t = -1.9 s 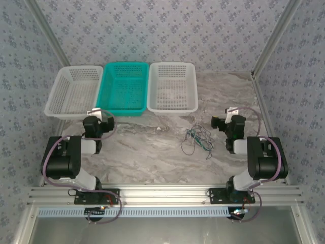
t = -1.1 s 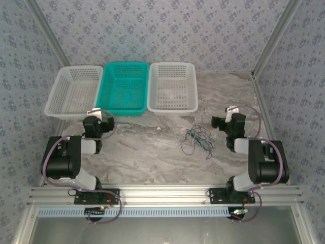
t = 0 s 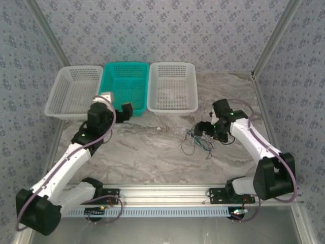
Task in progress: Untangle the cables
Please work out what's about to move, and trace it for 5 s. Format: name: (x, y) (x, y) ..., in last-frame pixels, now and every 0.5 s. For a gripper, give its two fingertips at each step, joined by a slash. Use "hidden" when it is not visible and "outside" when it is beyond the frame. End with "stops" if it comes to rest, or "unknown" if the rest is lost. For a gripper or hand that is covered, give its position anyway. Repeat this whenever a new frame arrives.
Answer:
white cable: (198, 138) (195, 136) (187, 133) (180, 129) (179, 126) (186, 133) (194, 141) (201, 147) (201, 147) (203, 142) (198, 139)
white cable: (199, 139) (200, 138) (194, 134) (186, 130) (184, 127) (189, 134) (196, 142) (201, 149) (201, 149) (203, 144) (199, 140)
white cable: (201, 139) (203, 139) (196, 135) (188, 130) (186, 127) (191, 134) (197, 143) (202, 149) (202, 149) (204, 144) (200, 141)
green cable: (199, 140) (204, 142) (197, 137) (189, 132) (187, 129) (191, 136) (196, 144) (200, 151) (200, 151) (202, 145) (198, 141)
black cable: (201, 137) (202, 138) (196, 135) (188, 132) (186, 129) (192, 136) (199, 144) (204, 150) (205, 148) (208, 147) (203, 145)
black cable: (194, 143) (197, 142) (193, 138) (185, 135) (183, 132) (187, 138) (192, 146) (195, 151) (194, 148) (197, 146) (196, 144)
robot's left gripper: (111, 106)/(129, 104) (148, 131)/(166, 133) (161, 122)/(172, 122) (172, 117)/(176, 115) (177, 117)/(180, 115) (176, 112)/(176, 112) (173, 102)/(173, 102) (175, 118)/(181, 118) (168, 116)/(181, 117) (159, 107)/(175, 112) (168, 109)/(174, 128)
robot's right gripper: (197, 134)/(214, 139) (199, 141)/(204, 142) (194, 136)/(195, 136) (185, 132)/(185, 132) (183, 131)/(184, 131) (189, 132)/(190, 132) (198, 148)/(206, 149) (198, 139)/(211, 142) (200, 139)/(205, 140) (202, 129)/(203, 129) (196, 127)/(196, 127)

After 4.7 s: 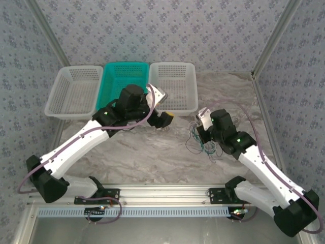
white cable: (203, 140) (194, 138) (185, 137) (178, 137) (171, 139) (165, 141) (163, 137) (148, 130) (146, 129) (149, 124) (152, 119)
white cable: (204, 141) (195, 139) (186, 138) (179, 138) (173, 141) (167, 144) (169, 140) (164, 139) (159, 141) stops
white cable: (205, 142) (196, 140) (187, 138) (180, 139) (173, 142) (167, 145) (170, 141) (165, 139) (161, 141) stops
green cable: (203, 142) (194, 140) (186, 138) (179, 139) (172, 143) (167, 147) (168, 143) (163, 142) (157, 146) stops
black cable: (209, 146) (200, 143) (190, 140) (182, 139) (175, 138) (168, 138) (170, 134) (167, 134) (159, 139) stops
black cable: (199, 145) (194, 144) (189, 142) (182, 142) (174, 144) (166, 146) (170, 141) (172, 139) (175, 142) (178, 142) (180, 141)
robot's left gripper: (161, 103)/(173, 115) (170, 111)/(175, 130) (172, 117)/(175, 128) (175, 125)/(175, 125) (165, 128)/(165, 128) (163, 133)/(163, 133) (149, 132)/(149, 132) (122, 118)/(122, 118) (133, 119)/(133, 119) (134, 117)/(134, 117) (128, 123)/(140, 129)
robot's right gripper: (199, 127)/(200, 127) (191, 128)/(191, 127) (185, 130)/(185, 129) (182, 131)/(182, 129) (184, 140)/(192, 128) (169, 137)/(176, 127) (197, 125)/(198, 125) (223, 137)/(224, 138) (169, 133)/(185, 129) (151, 134)/(152, 133) (159, 119)/(159, 118)

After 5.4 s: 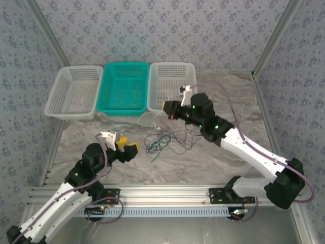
white cable: (155, 114) (162, 83) (163, 88) (165, 93) stops
white cable: (160, 140) (160, 140) (160, 140) (160, 140) (160, 140) (160, 140) (160, 140) (162, 137) (160, 136) (161, 134) (163, 131)
white cable: (162, 141) (162, 141) (162, 141) (162, 141) (162, 141) (162, 141) (162, 141) (163, 138) (161, 137) (162, 134) (164, 131)
green cable: (158, 145) (158, 145) (158, 145) (158, 145) (158, 145) (158, 145) (158, 145) (160, 141) (159, 139) (160, 135) (162, 131)
black cable: (182, 140) (183, 140) (183, 140) (183, 140) (183, 140) (183, 140) (183, 140) (183, 138) (182, 136) (181, 135) (180, 133)
robot's left gripper: (127, 139)/(138, 143) (126, 136)/(137, 141) (121, 140)/(134, 139) (134, 143)/(145, 143) (150, 136)/(157, 138) (154, 137)/(158, 138) (155, 139)/(158, 141) (157, 138)/(157, 138) (157, 135)/(157, 135) (154, 135)/(154, 135) (158, 130)/(158, 130)
robot's right gripper: (163, 104)/(163, 104) (171, 57)/(171, 57) (165, 89)/(177, 90) (173, 113)/(186, 111) (171, 143)/(183, 143) (172, 141)/(184, 142) (173, 140)/(185, 141) (173, 140)/(185, 141) (156, 140)/(167, 139) (153, 140)/(158, 140) (157, 146)/(167, 143)

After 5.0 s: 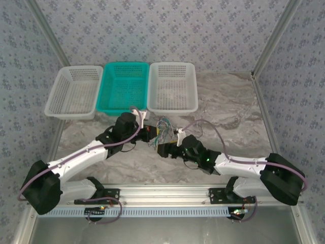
white cable: (163, 131) (163, 129) (158, 129) (154, 128) (124, 121) (134, 98) (165, 84) (160, 93) (157, 96) stops
white cable: (164, 131) (165, 129) (167, 128) (185, 129) (219, 135) (220, 136) (217, 136) (208, 132) (186, 131) (161, 132) (157, 133)
green cable: (162, 131) (164, 128) (167, 126) (188, 129) (220, 136) (221, 137) (218, 137) (208, 132) (186, 132) (160, 133) (157, 134)
black cable: (163, 134) (164, 132) (168, 129) (183, 130) (215, 134) (216, 135) (213, 136) (204, 133) (183, 133) (158, 135) (153, 135)
black cable: (180, 133) (180, 132) (180, 132) (189, 133) (216, 137) (217, 138) (214, 138) (202, 136) (180, 136) (158, 140) (157, 140)
robot's left gripper: (158, 130)/(158, 130) (160, 129)/(160, 129) (146, 127)/(146, 127) (136, 126)/(136, 126) (110, 116)/(110, 116) (123, 88)/(123, 88) (159, 60)/(159, 60) (159, 75)/(168, 75) (148, 112)/(156, 113) (154, 130)/(157, 130) (147, 132)/(147, 132)
robot's right gripper: (157, 146)/(168, 144) (154, 141)/(159, 140) (162, 139)/(163, 139) (182, 142)/(182, 142) (210, 146)/(211, 146) (211, 147)/(211, 148) (208, 147)/(209, 148) (201, 145)/(201, 145) (184, 146)/(184, 146) (163, 147)/(163, 147) (160, 147)/(160, 147)

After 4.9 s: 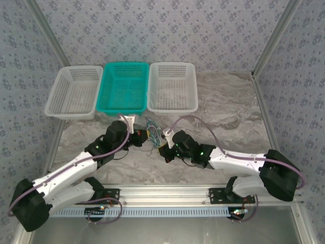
white cable: (154, 132) (177, 136) (182, 138) (182, 138) (185, 134) (188, 120) (188, 103) (170, 64) (172, 89) (172, 94) (172, 94)
green cable: (154, 133) (178, 137) (180, 142) (179, 144) (180, 143) (179, 142) (176, 142) stops
black cable: (155, 140) (170, 141) (171, 142) (170, 142) (172, 142) (174, 141) stops
robot's left gripper: (148, 132)/(148, 132) (140, 130)/(140, 130) (144, 130)/(144, 130) (145, 132)/(145, 132) (137, 132)/(137, 132) (124, 140)/(126, 140) (129, 133)/(139, 133) (134, 135)/(144, 137) (129, 137)/(140, 139) (123, 140)/(135, 139) (127, 140)/(140, 139)
robot's right gripper: (159, 148)/(159, 148) (186, 151)/(186, 151) (179, 145)/(189, 143) (181, 132)/(190, 134) (188, 134)/(188, 134) (207, 125)/(207, 125) (193, 105)/(193, 105) (184, 46)/(184, 46) (171, 75)/(183, 77) (182, 108)/(195, 106) (179, 140)/(190, 140)

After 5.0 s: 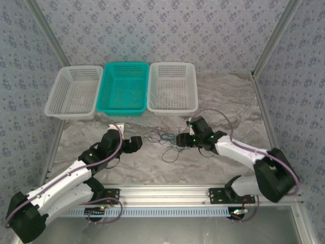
green cable: (176, 142) (168, 138) (162, 139) (159, 141) (155, 144) (171, 142) (189, 141) (198, 142) (206, 143) stops
black cable: (154, 136) (153, 136) (148, 133) (145, 136) (142, 138) (142, 133) (142, 127) (128, 124) (114, 121) (106, 124) (120, 97)
black cable: (175, 141) (167, 145) (159, 146) (155, 150) (152, 154) (166, 152) (181, 150) (187, 146) (194, 143) stops
robot's left gripper: (127, 140)/(140, 138) (125, 138)/(138, 137) (129, 141)/(136, 132) (128, 139)/(132, 131) (128, 136)/(130, 129) (127, 131)/(127, 131) (119, 107)/(119, 107) (96, 95)/(96, 95) (87, 86)/(87, 86) (104, 85)/(104, 85) (104, 57)/(104, 57)
robot's right gripper: (178, 140)/(190, 140) (176, 144)/(176, 144) (169, 142)/(169, 142) (166, 142)/(166, 142) (164, 150)/(164, 149) (168, 150)/(168, 149) (197, 149)/(198, 149) (210, 150)/(210, 150) (213, 151)/(213, 151) (196, 131)/(206, 133) (195, 134)/(206, 136)

